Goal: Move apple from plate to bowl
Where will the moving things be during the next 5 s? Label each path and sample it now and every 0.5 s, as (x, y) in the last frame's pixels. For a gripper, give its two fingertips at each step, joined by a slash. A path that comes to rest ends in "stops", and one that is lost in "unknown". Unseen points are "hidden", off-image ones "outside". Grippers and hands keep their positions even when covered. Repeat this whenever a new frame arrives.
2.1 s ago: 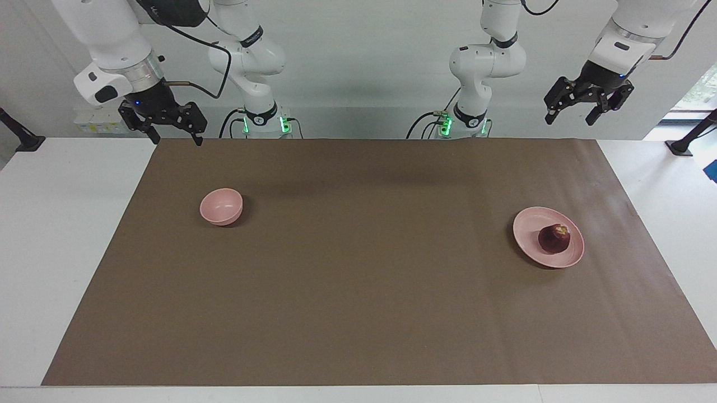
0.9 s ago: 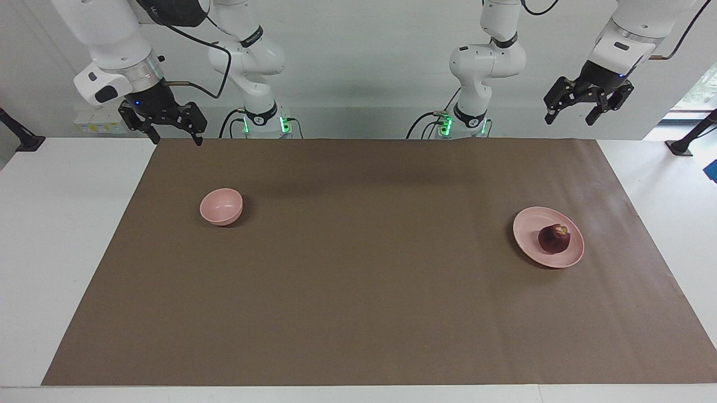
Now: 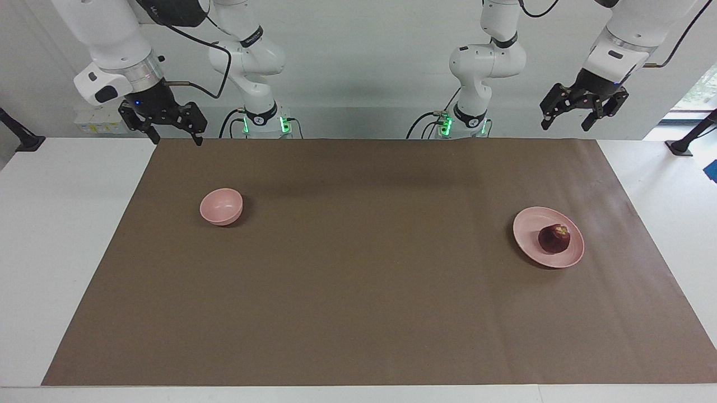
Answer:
dark red apple: (555, 238) (555, 238) (555, 238) (555, 238) (555, 238) (553, 238) (551, 236) (554, 236) (554, 233) (535, 218) (510, 195)
right gripper: (544, 129)/(585, 130) (539, 158)/(579, 159) (556, 190)/(592, 189) (552, 233)/(585, 233) (544, 241)/(574, 240) (540, 239)/(568, 237) (538, 236)/(564, 233) (539, 236)/(565, 232) (540, 231)/(562, 230) (521, 212)/(545, 215) (497, 186)/(523, 195)

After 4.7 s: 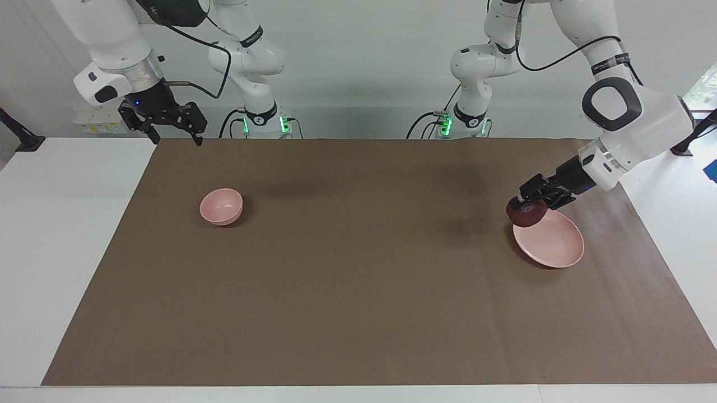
dark red apple: (527, 210) (500, 185) (468, 166) (433, 153) (404, 149) (388, 152) (384, 157) (383, 159) (382, 160) (381, 162) (360, 178)
left gripper: (156, 142)/(199, 144) (156, 142)/(200, 144) (165, 141)/(207, 144) (221, 150)/(241, 156) (291, 177)/(299, 179) (343, 189)/(340, 168) (362, 185)/(357, 155) (375, 177)/(373, 146) (382, 172)/(379, 147) (382, 172)/(380, 149) (363, 186)/(364, 169)
right gripper: (512, 204)/(538, 208) (488, 175)/(513, 187) (457, 154)/(481, 171) (421, 140)/(447, 159) (391, 137)/(418, 155) (375, 139)/(401, 157) (371, 143)/(397, 160) stops

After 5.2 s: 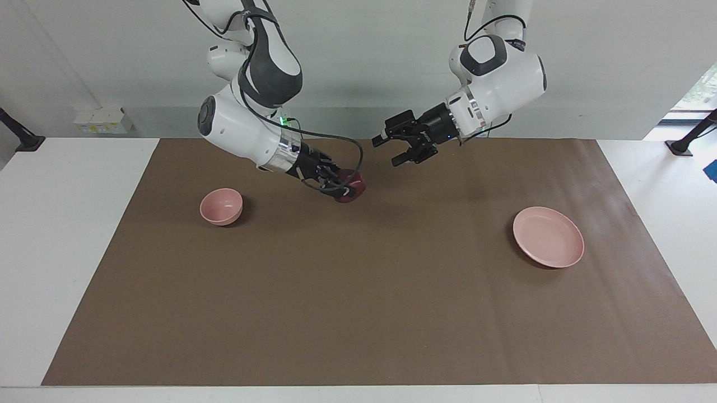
dark red apple: (348, 187) (283, 215) (239, 208) (221, 206) stops
left gripper: (352, 195)/(355, 180) (288, 220)/(293, 213) (243, 213)/(252, 206) (225, 211)/(235, 204) (223, 213)/(235, 207) (205, 209)/(220, 203) (156, 187)/(196, 192) (154, 168)/(196, 170) (152, 163)/(195, 167) stops
right gripper: (373, 143)/(393, 163) (400, 160)/(429, 174) (470, 168)/(504, 177) (517, 159)/(554, 166) (540, 133)/(580, 137) (549, 125)/(589, 128) stops

